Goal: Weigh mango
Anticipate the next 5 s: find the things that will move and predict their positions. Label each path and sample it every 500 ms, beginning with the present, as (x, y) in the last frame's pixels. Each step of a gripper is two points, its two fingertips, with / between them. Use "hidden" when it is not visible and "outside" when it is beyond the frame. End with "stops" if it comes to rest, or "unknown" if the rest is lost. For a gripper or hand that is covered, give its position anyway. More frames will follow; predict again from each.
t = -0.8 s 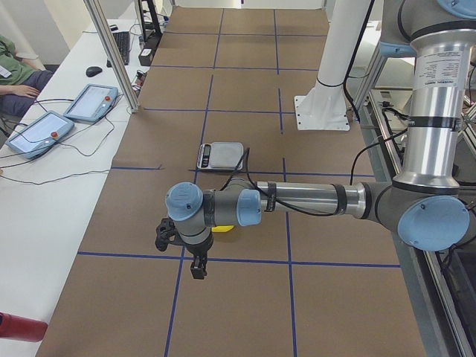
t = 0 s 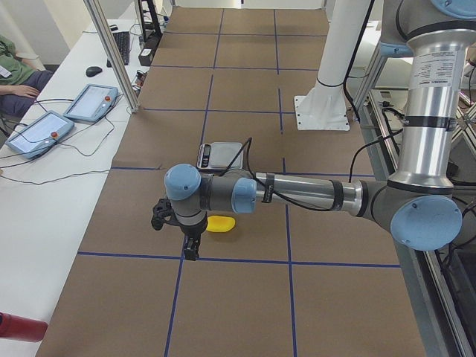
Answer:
yellow mango: (219, 224) (219, 224) (219, 224) (219, 224) (219, 224) (219, 211) (217, 183) (214, 154) (220, 152) (225, 150) (225, 150)
black robot gripper: (190, 260)/(193, 253) (200, 246)/(201, 239) (209, 233)/(210, 225) (216, 233)/(217, 225) (220, 235)/(220, 226) (220, 221)/(220, 212) (219, 192)/(219, 184) (217, 161)/(217, 154) (222, 160)/(222, 152) (224, 158)/(223, 151) (212, 157)/(212, 151)

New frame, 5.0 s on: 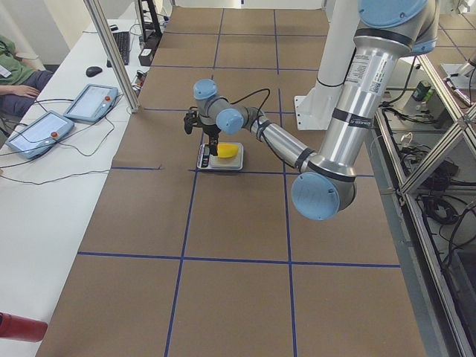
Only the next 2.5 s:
black robot gripper: (213, 155)/(213, 150) (191, 181)/(192, 175) (189, 232)/(191, 225) (188, 271)/(191, 264) stops

